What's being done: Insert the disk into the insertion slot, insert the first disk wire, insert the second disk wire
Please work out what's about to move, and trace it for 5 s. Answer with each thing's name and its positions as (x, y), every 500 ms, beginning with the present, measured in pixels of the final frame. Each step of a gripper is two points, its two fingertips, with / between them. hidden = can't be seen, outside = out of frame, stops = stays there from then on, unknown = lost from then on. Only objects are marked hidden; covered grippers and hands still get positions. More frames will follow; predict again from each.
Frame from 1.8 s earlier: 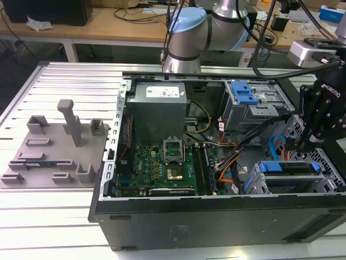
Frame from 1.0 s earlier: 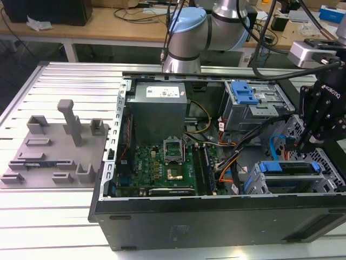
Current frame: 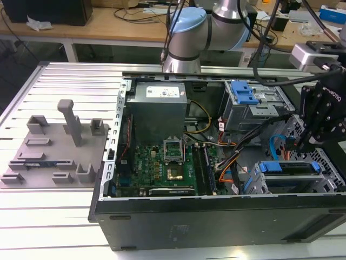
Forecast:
gripper: (304, 145)/(306, 148) (304, 146)/(306, 148) (305, 147)/(306, 149) (307, 151)/(309, 154) (307, 153)/(308, 155) stops

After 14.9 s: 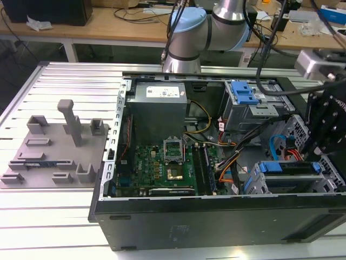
gripper: (309, 150)/(313, 156) (314, 145)/(318, 151) (314, 145)/(318, 151) (315, 145)/(318, 150) (315, 144)/(319, 150) (315, 144)/(319, 150) (316, 143)/(319, 149) (313, 139)/(317, 145) (312, 137)/(316, 142) (308, 137)/(313, 141) (301, 133)/(305, 138)

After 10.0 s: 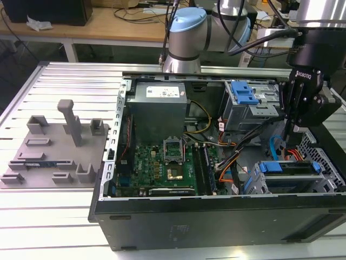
gripper: (289, 139)/(295, 144) (291, 142)/(293, 143) (291, 141)/(293, 143) (290, 141)/(292, 143) (289, 141)/(291, 143) (288, 142)/(290, 144) (288, 144)/(290, 146) (290, 146)/(291, 149) (292, 146)/(293, 149) (295, 148)/(296, 150) (295, 150)/(297, 152)

